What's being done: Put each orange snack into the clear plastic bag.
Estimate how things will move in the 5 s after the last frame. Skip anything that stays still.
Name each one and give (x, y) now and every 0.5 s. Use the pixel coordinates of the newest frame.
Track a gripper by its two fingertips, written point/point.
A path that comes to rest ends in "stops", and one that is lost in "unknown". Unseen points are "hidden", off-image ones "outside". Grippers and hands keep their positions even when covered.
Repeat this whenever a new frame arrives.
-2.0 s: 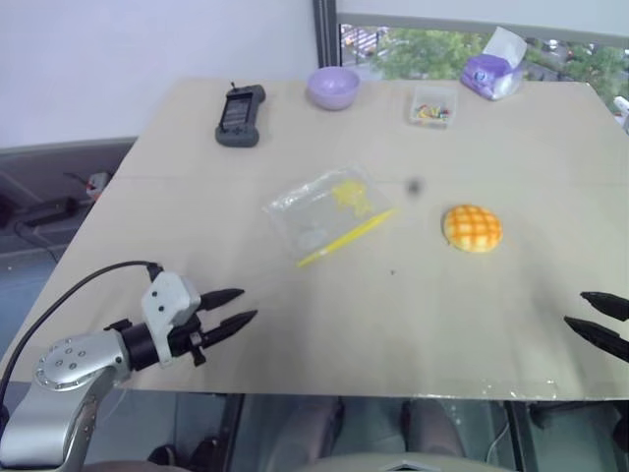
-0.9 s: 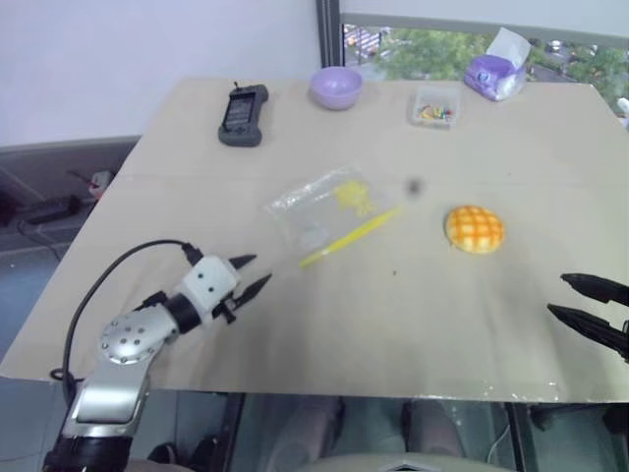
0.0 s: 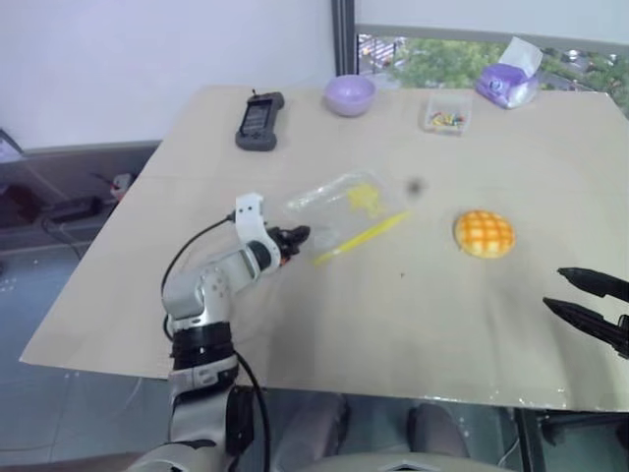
clear plastic bag with yellow zipper: (345, 215) (358, 213) (371, 215) (385, 226) (383, 220) (380, 215) (376, 210) (374, 200) (371, 190) stops
orange crosshatched bun: (485, 234) (489, 237) (489, 237) (480, 231) (476, 229) (471, 228) (466, 227) (463, 226) (460, 225) (460, 224) (455, 219)
left gripper: (310, 229)/(300, 239) (321, 226)/(316, 242) (326, 233)/(323, 239) (369, 233)/(366, 236) (372, 224)/(369, 227) (375, 214)/(373, 217) (371, 207)/(372, 213) (361, 198)/(368, 213) (351, 189)/(364, 213) (351, 205)/(361, 227) (362, 199)/(371, 221)
right gripper: (557, 269)/(543, 299) (559, 270)/(543, 299) (559, 267)/(544, 296) (510, 264)/(493, 291) (474, 243)/(464, 267) (438, 222)/(434, 244) (418, 211)/(420, 224) (411, 195)/(411, 203) (404, 179)/(402, 183) (403, 182)/(401, 186) (398, 186)/(396, 190)

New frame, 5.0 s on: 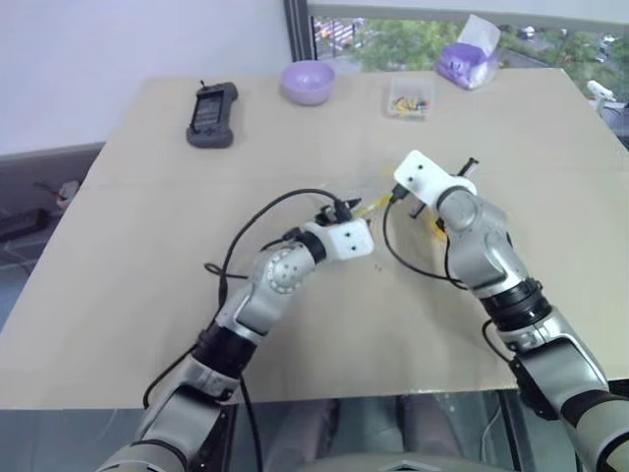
left gripper: (362, 199)/(371, 221) (357, 192)/(368, 212) (356, 199)/(368, 219) (354, 203)/(365, 220) (358, 214)/(362, 218) (357, 214)/(360, 218) (356, 215)/(359, 219) (356, 215)/(359, 219) (354, 220)/(356, 224) (351, 224)/(354, 228) (350, 225)/(353, 228)
right gripper: (398, 186)/(396, 190) (398, 186)/(396, 190) (398, 188)/(396, 192) (396, 189)/(394, 193) (396, 189)/(394, 193) (404, 193)/(392, 206) (409, 196)/(392, 214) (398, 200)/(379, 218) (401, 201)/(384, 220) (403, 203)/(389, 222) (386, 202)/(370, 217)

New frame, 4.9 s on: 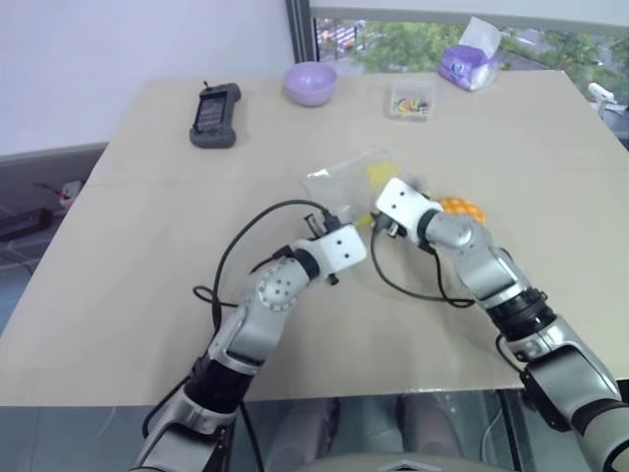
left gripper: (351, 224)/(354, 228) (349, 226)/(352, 229) (348, 226)/(351, 229) (341, 227)/(346, 231) (338, 211)/(347, 225) (336, 208)/(346, 228) (337, 208)/(347, 226) (339, 212)/(345, 222) (341, 214)/(344, 219) (342, 217)/(344, 221) (340, 219)/(343, 223)
right gripper: (386, 202)/(371, 215) (383, 206)/(370, 221) (378, 207)/(370, 222) (372, 214)/(371, 219) (370, 205)/(368, 209) (370, 204)/(368, 208) (369, 205)/(368, 208) (370, 206)/(369, 211) (382, 208)/(375, 216) (389, 212)/(378, 217) (377, 212)/(372, 216)

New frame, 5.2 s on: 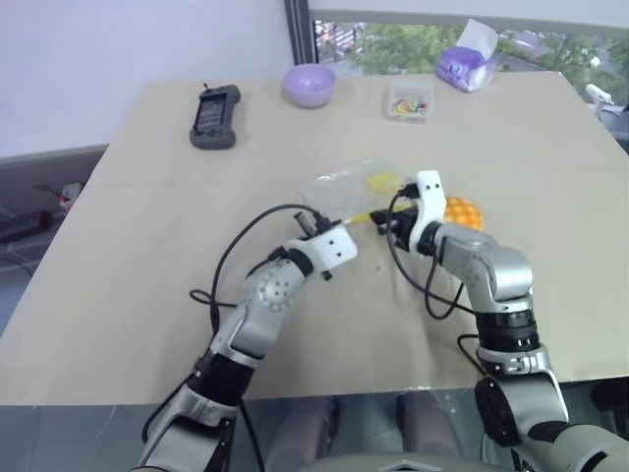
orange crosshatched bun: (455, 219) (455, 219) (456, 219) (457, 220) (458, 220) (458, 220) (455, 224) (452, 227) (444, 228) (426, 221) (415, 222)
left gripper: (340, 220)/(343, 224) (345, 224)/(348, 228) (354, 229)/(356, 233) (350, 223)/(352, 227) (345, 218)/(348, 222) (340, 213)/(343, 217) (340, 213)/(343, 217) (339, 213)/(342, 217) (340, 213)/(342, 217) (343, 215)/(346, 218) (350, 217)/(353, 221)
right gripper: (372, 212)/(370, 215) (374, 213)/(371, 218) (379, 217)/(375, 223) (401, 217)/(401, 226) (421, 215)/(428, 228) (441, 213)/(454, 229) (444, 211)/(455, 232) (444, 217)/(454, 235) (439, 220)/(448, 234) (421, 213)/(430, 225) (410, 213)/(419, 225)

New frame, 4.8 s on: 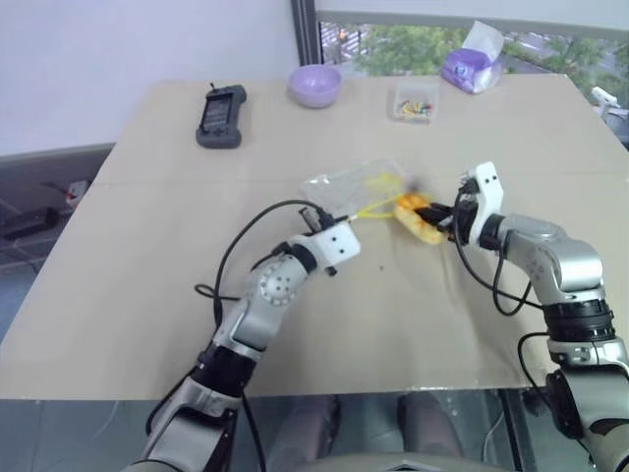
clear plastic bag with yellow zipper: (364, 193) (371, 194) (376, 198) (381, 201) (387, 208) (387, 205) (386, 204) (386, 203) (404, 172) (411, 160) (414, 167)
orange crosshatched bun: (420, 218) (408, 227) (404, 221) (400, 214) (400, 212) (402, 211) (401, 210) (402, 210) (404, 179) (408, 167) (407, 172)
left gripper: (347, 216)/(350, 220) (355, 217)/(357, 221) (364, 218)/(366, 222) (374, 219)/(376, 223) (379, 218)/(381, 222) (369, 216)/(371, 220) (366, 215)/(369, 219) (366, 215)/(369, 218) (359, 147)/(362, 154) (360, 127)/(363, 135) (365, 145)/(368, 152)
right gripper: (415, 210)/(425, 223) (402, 217)/(411, 228) (400, 215)/(409, 227) (397, 213)/(408, 226) (413, 209)/(409, 222) (466, 211)/(448, 233) (457, 204)/(445, 228) (452, 208)/(447, 217) (471, 139)/(469, 148) (479, 116)/(477, 124) (457, 133)/(453, 150)

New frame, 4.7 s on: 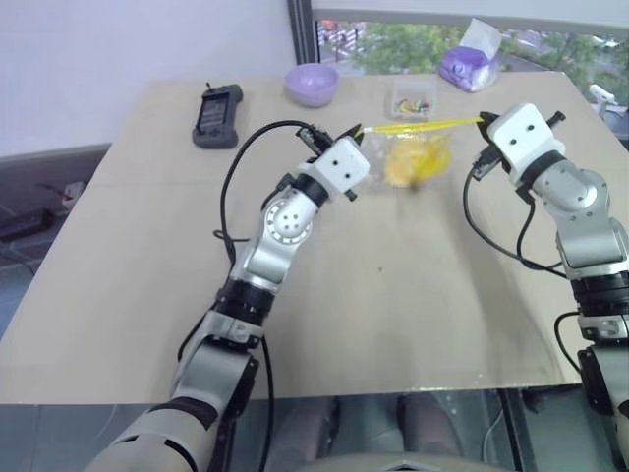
clear plastic bag with yellow zipper: (412, 158) (416, 173) (421, 187) (423, 187) (424, 190) (425, 193) (425, 194) (425, 194) (425, 193) (426, 192) (422, 188)
orange crosshatched bun: (408, 163) (407, 178) (406, 193) stops
left gripper: (361, 125)/(364, 133) (368, 159)/(371, 166) (374, 193)/(377, 199) (373, 191)/(376, 197) (374, 190)/(376, 197) (374, 190)/(376, 197) (372, 191)/(374, 198) (372, 191)/(374, 198) (373, 191)/(375, 198) (374, 191)/(375, 198) (369, 186)/(372, 193)
right gripper: (480, 113)/(478, 123) (442, 146)/(436, 168) (404, 178)/(394, 212) (380, 173)/(376, 209) (375, 174)/(375, 209) (375, 181)/(375, 208) (375, 187)/(375, 204) (375, 187)/(375, 204) (373, 189)/(374, 203) (375, 191)/(375, 198) (384, 186)/(384, 193)

